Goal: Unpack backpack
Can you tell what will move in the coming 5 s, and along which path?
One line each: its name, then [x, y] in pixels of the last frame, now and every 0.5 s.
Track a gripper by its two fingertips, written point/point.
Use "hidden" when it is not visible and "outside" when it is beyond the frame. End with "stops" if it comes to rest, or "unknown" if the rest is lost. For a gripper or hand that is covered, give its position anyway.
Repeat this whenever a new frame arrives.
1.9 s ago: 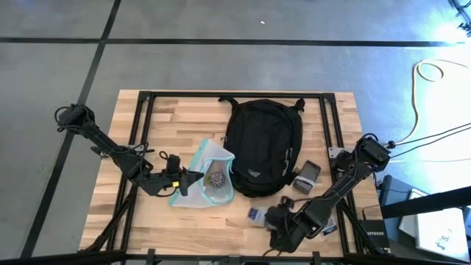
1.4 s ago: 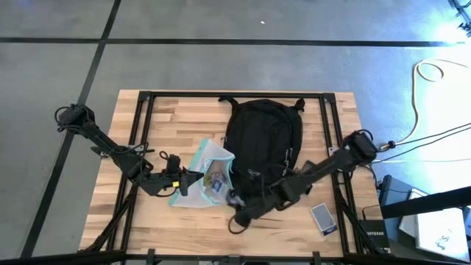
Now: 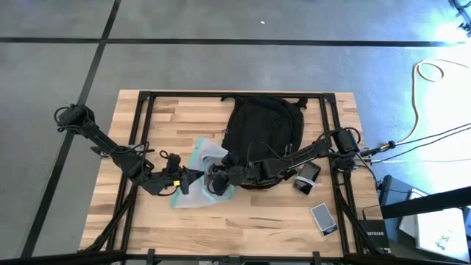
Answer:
robot's right gripper: [209, 175]/[216, 167] [201, 171]/[208, 167] [204, 172]/[211, 167] [205, 169]/[213, 164] [202, 172]/[213, 163] [205, 188]/[211, 175] [215, 191]/[216, 185] [256, 198]/[257, 195] [296, 221]/[305, 207] [316, 221]/[330, 206] [316, 226]/[329, 212]

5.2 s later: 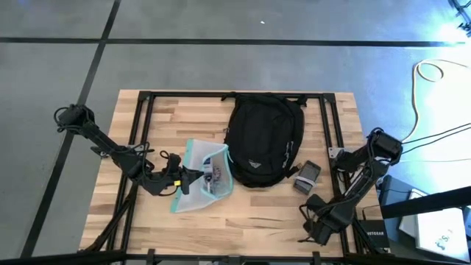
gray and navy card box: hidden hidden hidden hidden hidden hidden [222, 183] [219, 174] hidden hidden [209, 187]
robot's right gripper: [316, 225]/[330, 212] [316, 225]/[331, 214] [320, 222]/[330, 214] [320, 222]/[331, 214] [318, 223]/[328, 215] [293, 219]/[301, 208] [235, 202]/[239, 188] [214, 182]/[219, 169] [197, 181]/[203, 170] [190, 189]/[196, 172] [200, 199]/[204, 179]

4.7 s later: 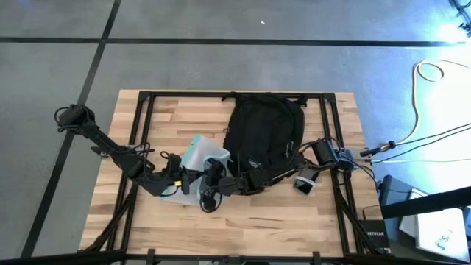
robot's left gripper: [203, 172]/[203, 172] [203, 175]/[203, 175] [202, 176]/[202, 176] [202, 175]/[203, 178] [205, 179]/[205, 190] [198, 179]/[200, 190] [173, 169]/[181, 175] [174, 172]/[182, 179] stops
robot's right gripper: [192, 193]/[198, 175] [213, 201]/[216, 181] [230, 203]/[234, 184] [230, 204]/[234, 185] [236, 201]/[240, 183] [233, 199]/[234, 189] [228, 194]/[228, 194] [210, 189]/[210, 189] [203, 178]/[203, 178] [206, 165]/[206, 165] [206, 167]/[211, 156]

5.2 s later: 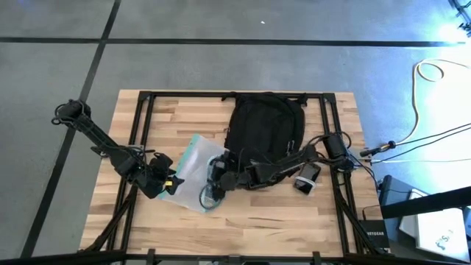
robot's left gripper: [177, 173]/[184, 180] [179, 174]/[186, 182] [180, 174]/[186, 183] [180, 174]/[186, 183] [181, 173]/[187, 182] [194, 178]/[194, 191] [194, 192]/[190, 206] [201, 214]/[193, 231] [212, 205]/[211, 218] [223, 202]/[221, 214] [226, 213]/[219, 222]
robot's right gripper: [205, 178]/[210, 161] [232, 184]/[228, 171] [228, 178]/[219, 174] [223, 170]/[218, 169] [224, 168]/[224, 168] [221, 165]/[221, 165] [219, 168]/[219, 168] [219, 168]/[219, 168] [214, 162]/[214, 162] stops

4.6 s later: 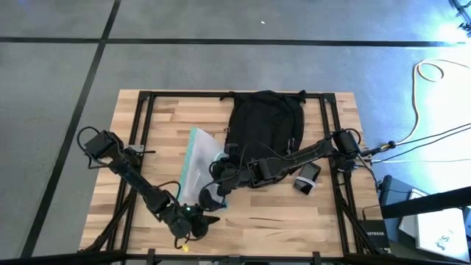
white mesh pouch with teal trim: [204, 171] [204, 171] [203, 170] [205, 166] [208, 161] [210, 158] [210, 157] [210, 160] [210, 163] [210, 161] [215, 163]
gray and navy card box: hidden hidden hidden [216, 193] [214, 187] [214, 179] [217, 174] [217, 180] [218, 187] [219, 183] [219, 183]
round gray patterned item: hidden hidden hidden [209, 183] [211, 178] [213, 174] [216, 169] [216, 172] [216, 176] stops
robot's left gripper: [224, 207]/[219, 218] [225, 216]/[216, 225] [222, 215]/[213, 221] [220, 210]/[215, 216] [218, 201]/[216, 207] [211, 188]/[214, 195] [210, 176]/[214, 183] [211, 179]/[215, 188] [215, 180]/[216, 189] [213, 187]/[213, 189] [212, 188]/[212, 188]

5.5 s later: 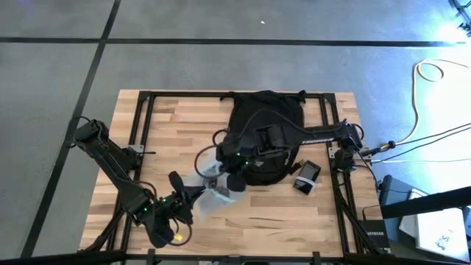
white mesh pouch with teal trim: [214, 184] [213, 192] [204, 188] [205, 186] [209, 192] [209, 193] [209, 195] [210, 204] [217, 211] [222, 215] [225, 217]
gray and navy card box: [220, 191] [214, 188] [216, 183] [219, 185] [219, 195] [220, 196] [220, 196] hidden hidden hidden hidden
robot's left gripper: [206, 187]/[206, 187] [202, 190]/[202, 190] [196, 182]/[196, 182] [193, 177]/[193, 177] [201, 185]/[201, 185] [199, 188]/[199, 189] [199, 186]/[200, 189] [200, 170]/[204, 185] [210, 175]/[211, 190] [210, 166]/[213, 180] [210, 168]/[213, 181]
robot's right gripper: [220, 169]/[220, 169] [230, 169]/[230, 169] [233, 172]/[233, 172] [233, 171]/[233, 171] [231, 171]/[231, 171] [231, 171]/[231, 171] [231, 171]/[231, 171] [231, 173]/[231, 173] [237, 190]/[237, 190] [237, 192]/[237, 192] [243, 211]/[243, 211]

